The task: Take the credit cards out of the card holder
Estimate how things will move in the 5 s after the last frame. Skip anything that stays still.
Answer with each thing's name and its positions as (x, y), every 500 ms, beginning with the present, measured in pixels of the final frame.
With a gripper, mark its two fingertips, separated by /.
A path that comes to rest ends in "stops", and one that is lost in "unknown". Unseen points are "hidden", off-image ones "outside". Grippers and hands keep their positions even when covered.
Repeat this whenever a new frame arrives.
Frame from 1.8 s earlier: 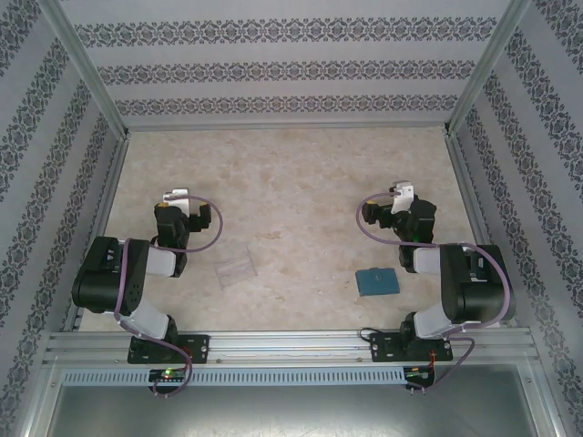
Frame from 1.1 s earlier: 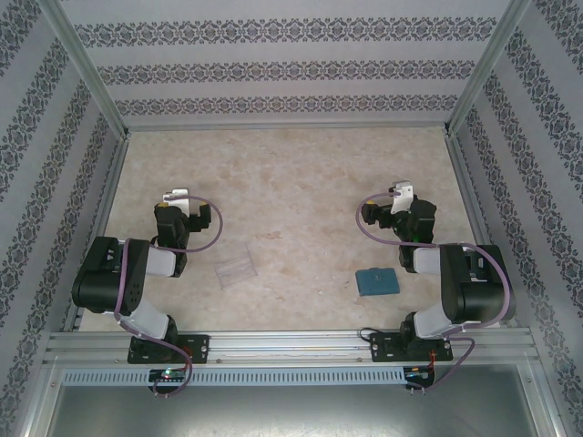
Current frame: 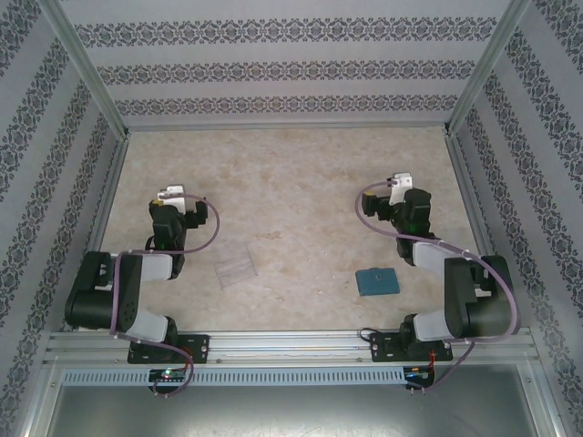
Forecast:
clear acrylic card stand: (235, 267) (235, 267) (235, 267) (235, 267) (235, 267) (233, 265) (233, 262) (240, 247) (265, 217) (287, 199) (287, 201)
robot's left gripper: (167, 197)/(199, 195) (157, 190)/(189, 180) (187, 228)/(211, 219) (208, 249)/(218, 244) (210, 260)/(216, 256) (212, 263)/(216, 261) (214, 262)/(215, 261) (221, 245)/(221, 245) (243, 209)/(244, 209) (273, 191)/(273, 191) (272, 193)/(274, 192)
robot's right gripper: (368, 193)/(398, 190) (370, 189)/(398, 190) (364, 195)/(392, 198) (363, 190)/(391, 193) (364, 189)/(392, 191) (364, 188)/(392, 192) (364, 188)/(392, 191) (364, 188)/(392, 191) (369, 192)/(397, 195) (372, 197)/(402, 200) (372, 199)/(401, 202)

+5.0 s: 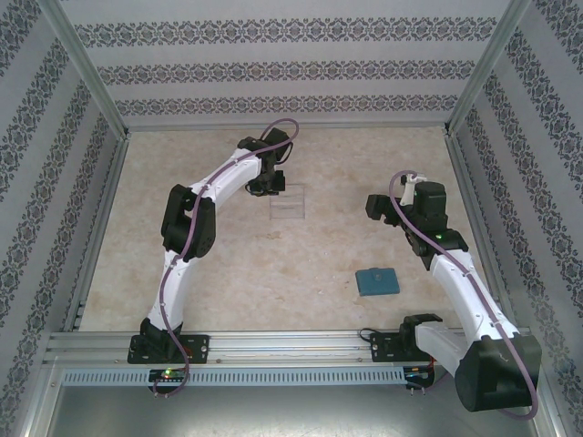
teal card holder: (377, 281) (377, 281) (377, 281) (377, 281) (377, 281) (378, 280) (361, 265) (319, 255) (297, 256) stops
robot's left gripper: (272, 193)/(274, 192) (271, 190)/(276, 189) (263, 194)/(269, 193) (262, 203)/(268, 202) (264, 202)/(270, 201) (264, 201)/(270, 200) (242, 204)/(248, 203) (226, 219)/(233, 217) (223, 220)/(230, 218) (224, 222)/(231, 220) (233, 235)/(238, 234)
robot's right gripper: (372, 199)/(401, 202) (370, 203)/(396, 214) (379, 242)/(397, 271) (372, 269)/(382, 300) (370, 268)/(378, 297) (372, 271)/(379, 295) (361, 259)/(376, 279) (304, 246)/(328, 251) (284, 259)/(307, 258) (279, 258)/(307, 256) (287, 242)/(310, 246)

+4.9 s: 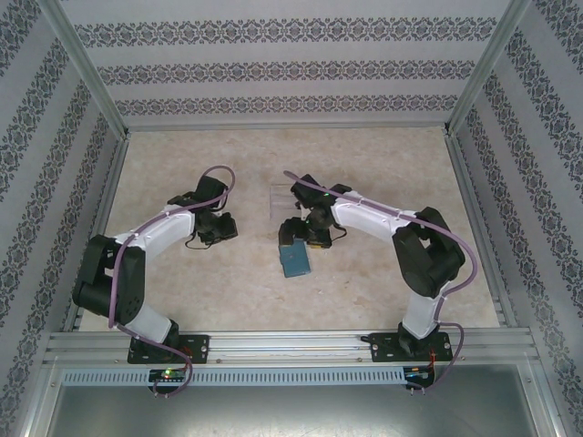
teal card holder: (294, 259) (294, 259) (294, 259) (290, 259) (285, 259) stops
robot's left gripper: (230, 234)/(235, 233) (257, 242)/(263, 241) (283, 249)/(289, 249) (286, 251)/(292, 250) (284, 258)/(290, 258) (281, 258)/(289, 258) (283, 257)/(286, 257) (271, 255)/(272, 255) (278, 253)/(283, 253) (278, 257)/(285, 256) (278, 259)/(287, 259)
robot's right gripper: (285, 245)/(310, 247) (293, 248)/(310, 252) (297, 256)/(308, 258) (297, 257)/(300, 258) (291, 258)/(294, 259) stops

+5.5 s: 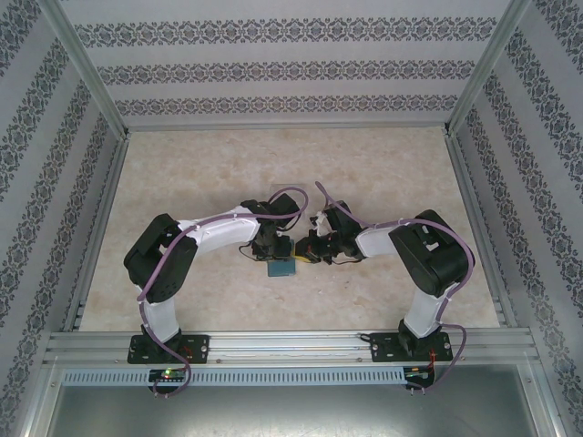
teal card holder: (281, 258) (282, 258) (286, 259) (289, 259) (291, 259) (293, 259) (294, 260) (296, 264) (297, 269) (292, 270) (286, 267)
robot's left gripper: (277, 259)/(285, 259) (275, 257)/(277, 257) (263, 259)/(265, 259) (262, 264)/(263, 263) (263, 266)/(264, 266) (264, 267)/(265, 267) (265, 267)/(266, 266) (265, 267)/(266, 267) (265, 266)/(266, 266) (262, 264)/(262, 264) (248, 256)/(248, 255)
robot's right gripper: (292, 256)/(293, 257) (292, 255)/(292, 256) (300, 255)/(303, 257) (294, 249)/(317, 253) (278, 248)/(308, 248) (280, 246)/(310, 245) (284, 245)/(314, 244) (291, 242)/(314, 241) (304, 249)/(310, 248) (306, 250)/(306, 250) (296, 242)/(300, 242)

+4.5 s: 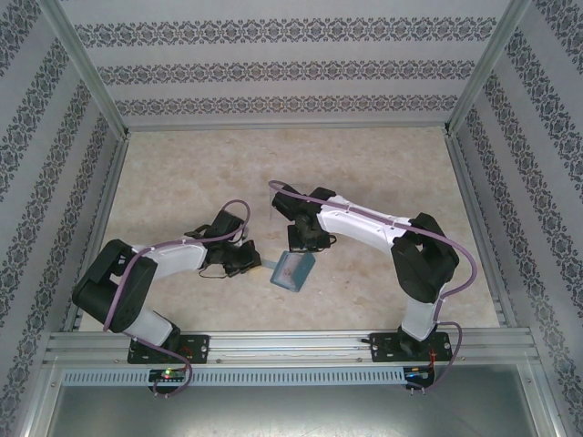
teal card holder: (292, 270) (286, 267) (279, 263) (277, 262) (277, 262) (276, 261) (276, 256) (275, 254) (277, 252) (282, 252) (287, 253)
pale pink credit card: (291, 269) hidden hidden hidden (276, 262) (275, 260) (275, 255) (273, 253) (272, 251) (275, 252) (279, 252)
robot's left gripper: (262, 264)/(262, 264) (248, 256)/(248, 255) (248, 257)/(248, 257) (248, 258)/(248, 258) (248, 258)/(248, 258) (246, 258)/(247, 257) (243, 244)/(250, 239) (256, 250)/(261, 247) (257, 254)/(260, 253) (258, 247)/(260, 246) (262, 240)/(265, 239)
robot's right gripper: (306, 250)/(306, 250) (296, 242)/(301, 242) (269, 244)/(298, 246) (267, 251)/(295, 253) (278, 249)/(299, 250) (294, 258)/(298, 258) (292, 247)/(293, 247) (291, 247)/(292, 247) (292, 244)/(300, 246) (310, 251)/(336, 248) (309, 252)/(335, 243)

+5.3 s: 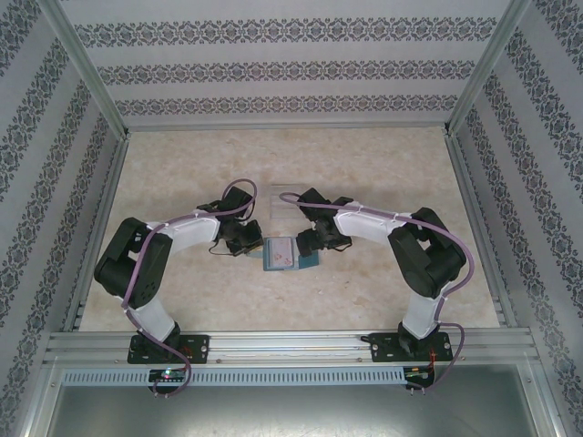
robot's left gripper: (262, 245)/(263, 245) (258, 247)/(260, 247) (268, 239)/(269, 238) (276, 247)/(276, 247) stops
robot's right gripper: (307, 251)/(334, 242) (308, 250)/(337, 241) (300, 243)/(327, 237) (286, 243)/(297, 244) (299, 256)/(307, 258) (295, 252)/(303, 255) (288, 247)/(293, 249) (283, 247)/(288, 249) (282, 248)/(287, 251) (286, 250)/(291, 252) (287, 247)/(293, 249)

